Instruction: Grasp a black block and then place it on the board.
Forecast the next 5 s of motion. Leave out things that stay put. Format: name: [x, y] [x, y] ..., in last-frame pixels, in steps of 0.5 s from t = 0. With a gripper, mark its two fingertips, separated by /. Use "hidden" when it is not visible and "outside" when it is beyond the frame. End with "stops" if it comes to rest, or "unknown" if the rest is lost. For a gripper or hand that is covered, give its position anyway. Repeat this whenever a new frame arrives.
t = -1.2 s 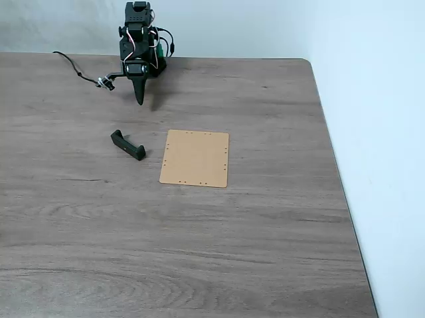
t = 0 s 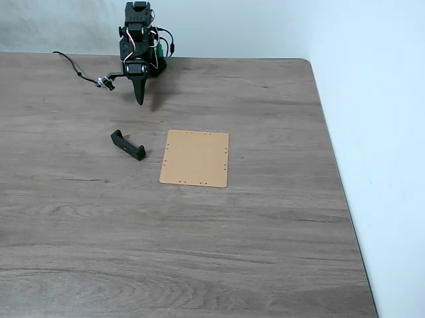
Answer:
gripper: [140, 106]/[140, 106] [140, 106]/[140, 106] [140, 106]/[140, 106] [140, 106]/[140, 106] [140, 106]/[140, 106] [133, 109]/[133, 109] [120, 112]/[125, 113] [111, 131]/[121, 133] [120, 136]/[135, 134] [116, 141]/[131, 138] [114, 144]/[129, 141]

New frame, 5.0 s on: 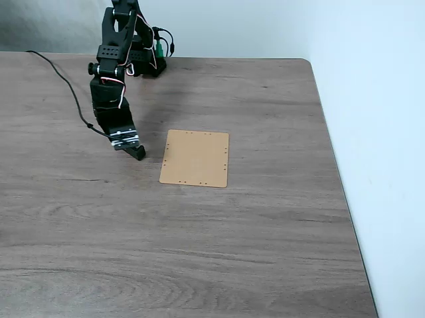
black handle-shaped block: [128, 145] [128, 145] [122, 149] [122, 149] [150, 145] [180, 143] [189, 146] [192, 150] [195, 154] stops
gripper: [114, 144]/[129, 141] [112, 148]/[126, 145] [111, 151]/[111, 151] [113, 151]/[113, 151] [149, 148]/[149, 148] [186, 145]/[186, 145] [189, 148]/[189, 148] [189, 150]/[201, 148] [183, 146]/[191, 144] [158, 120]/[158, 120] [144, 103]/[144, 103]

